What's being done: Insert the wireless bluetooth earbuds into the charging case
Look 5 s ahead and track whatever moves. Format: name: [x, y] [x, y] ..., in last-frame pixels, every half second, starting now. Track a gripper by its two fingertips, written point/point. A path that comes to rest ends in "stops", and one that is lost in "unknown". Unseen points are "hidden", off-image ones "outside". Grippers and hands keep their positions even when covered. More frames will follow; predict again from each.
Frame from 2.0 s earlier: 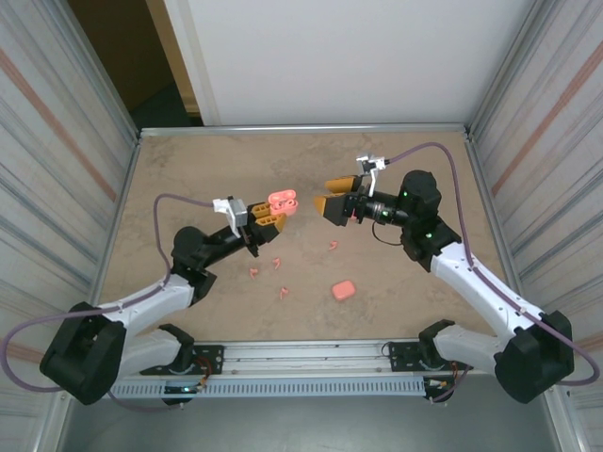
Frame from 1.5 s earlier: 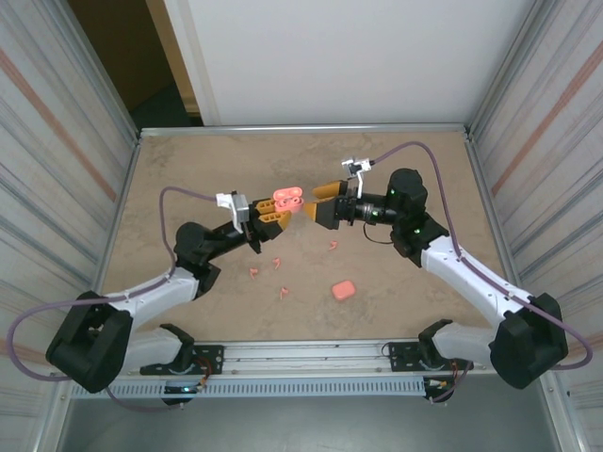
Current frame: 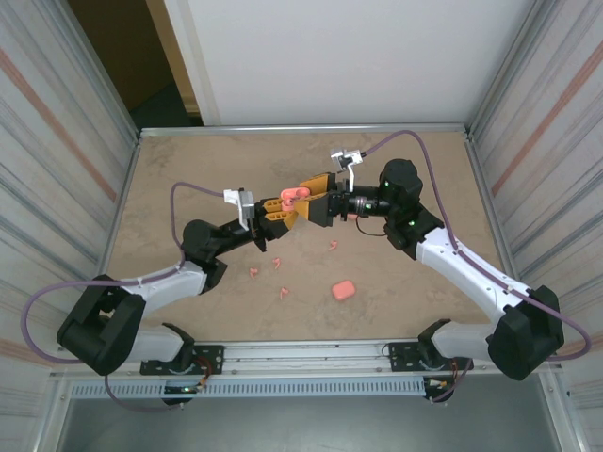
pink charging case: [295, 200] [295, 200] [296, 203] [296, 203] [292, 201] [275, 192] [264, 187] [261, 190] [264, 200] [266, 206] [267, 210]
robot's left gripper: [294, 207]/[296, 213] [294, 207]/[296, 213] [295, 207]/[296, 213] [295, 207]/[297, 213] [294, 207]/[296, 212] [276, 193]/[279, 196] [257, 188]/[260, 190] [259, 194]/[263, 195] [263, 205]/[266, 206] [265, 211]/[268, 211] [266, 215]/[269, 214]
robot's right gripper: [296, 204]/[300, 187] [295, 204]/[300, 188] [296, 207]/[300, 189] [298, 209]/[304, 190] [329, 198]/[346, 184] [346, 193]/[366, 191] [349, 195]/[371, 196] [349, 197]/[372, 198] stops

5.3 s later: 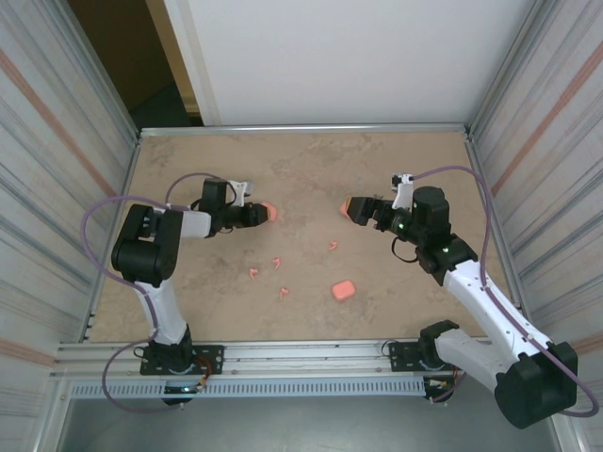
robot's left gripper: [265, 215]/[270, 214] [262, 209]/[269, 209] [254, 198]/[262, 199] [232, 197]/[244, 201] [214, 201]/[237, 207] stops
robot's right gripper: [349, 201]/[374, 202] [349, 203]/[374, 205] [350, 204]/[374, 206] [346, 205]/[372, 207] [348, 208]/[376, 202] [347, 207]/[371, 200] [342, 211]/[364, 204] [338, 213]/[359, 205] [336, 218]/[355, 208] [340, 220]/[357, 210] [343, 221]/[357, 213]

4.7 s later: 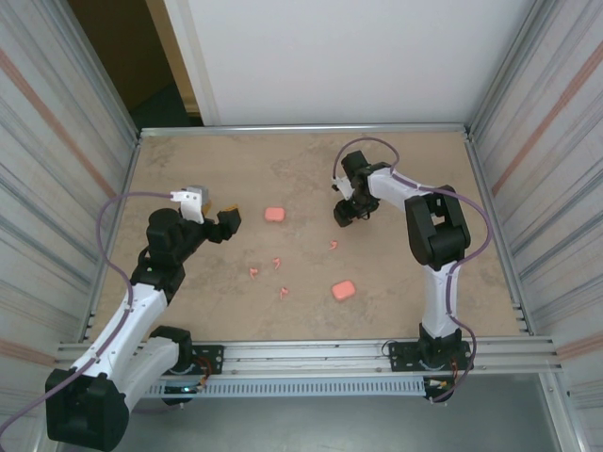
pink charging case: [351, 212] hidden [330, 207] hidden hidden [303, 218] hidden hidden hidden hidden hidden
robot's left gripper: [212, 202]/[238, 208] [213, 202]/[238, 208] [224, 206]/[246, 211] [245, 205]/[260, 210] [269, 206]/[279, 214] [290, 211]/[299, 221] [301, 214]/[307, 221] [304, 218]/[308, 222] [305, 218]/[308, 221] [306, 218]/[308, 221] [296, 213]/[298, 216]
robot's right gripper: [343, 221]/[358, 212] [344, 220]/[354, 214] [337, 217]/[347, 208] [320, 218]/[327, 205] [307, 224]/[313, 209] [308, 225]/[314, 210] [309, 225]/[315, 210] [309, 224]/[315, 208] [308, 223]/[315, 208] [308, 225]/[316, 206] [309, 222]/[331, 190]

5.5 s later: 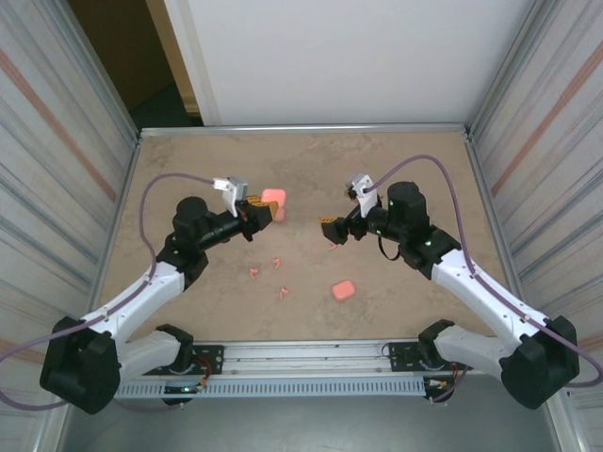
pink charging case: [273, 198] [264, 200] [260, 204] [258, 204] [260, 205] [261, 206] [263, 207] [264, 209] stops
robot's left gripper: [273, 202]/[277, 205] [265, 203]/[268, 207] [260, 207]/[264, 212] [260, 206]/[264, 211] [261, 207]/[264, 213] [262, 209]/[266, 214] [263, 209]/[266, 214] [265, 210]/[268, 216] stops
robot's right gripper: [321, 218]/[344, 194] [325, 207]/[344, 192] [307, 204]/[318, 188] [296, 200]/[305, 185] [283, 198]/[291, 183] [272, 203]/[280, 189] [269, 201]/[277, 187] [267, 198]/[275, 184] [266, 196]/[275, 180] [268, 204]/[276, 187] [269, 210]/[277, 192]

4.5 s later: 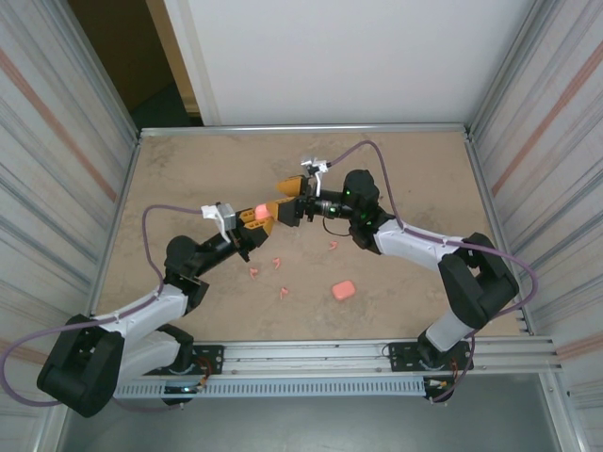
pink charging case: [268, 211] [268, 209] [267, 207] [266, 206] [262, 204] [249, 206] stops
robot's left gripper: [269, 214]/[272, 219] [269, 212]/[272, 217] [269, 212]/[272, 217] [270, 213]/[273, 218] [265, 210]/[269, 215] [251, 211]/[255, 217] stops
robot's right gripper: [268, 204]/[276, 187] [269, 210]/[277, 192] [269, 208]/[278, 190] [271, 199]/[281, 180] [287, 203]/[301, 183] [298, 229]/[314, 219] [291, 270]/[304, 262] [283, 286]/[295, 277] [279, 288]/[289, 280] [280, 292]/[288, 285] [280, 292]/[287, 286]

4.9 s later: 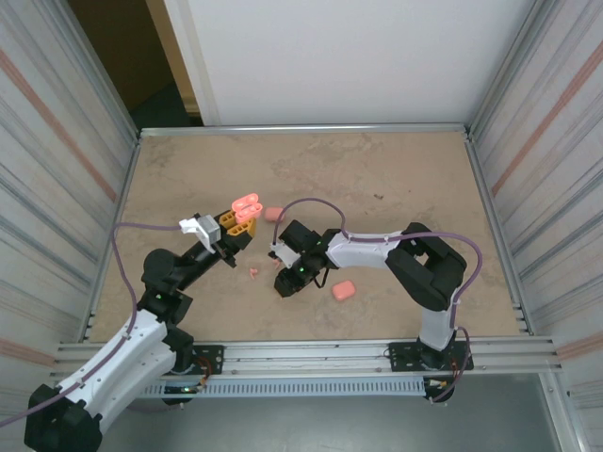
pink charging case: [247, 209] [247, 209] [247, 209] [253, 208] [258, 207] [267, 211] [270, 213] stops
pink earbud: hidden hidden [282, 295] [290, 267] [298, 240] [293, 217] [282, 204] [273, 208] [268, 213] [267, 216] hidden
robot's left gripper: [249, 214]/[254, 220] [249, 214]/[254, 219] [249, 214]/[254, 220] [252, 214]/[257, 219] [259, 213]/[264, 218] [267, 217]/[270, 221] [271, 219]/[275, 224] stops
robot's right gripper: [280, 291]/[287, 286] [279, 293]/[285, 288] [282, 293]/[285, 290] [288, 271]/[291, 268] [300, 239]/[303, 236] [296, 216]/[299, 212] [283, 205]/[286, 199] [274, 207]/[277, 202] [270, 212]/[273, 206] [267, 217]/[271, 208] [270, 214]/[282, 194]

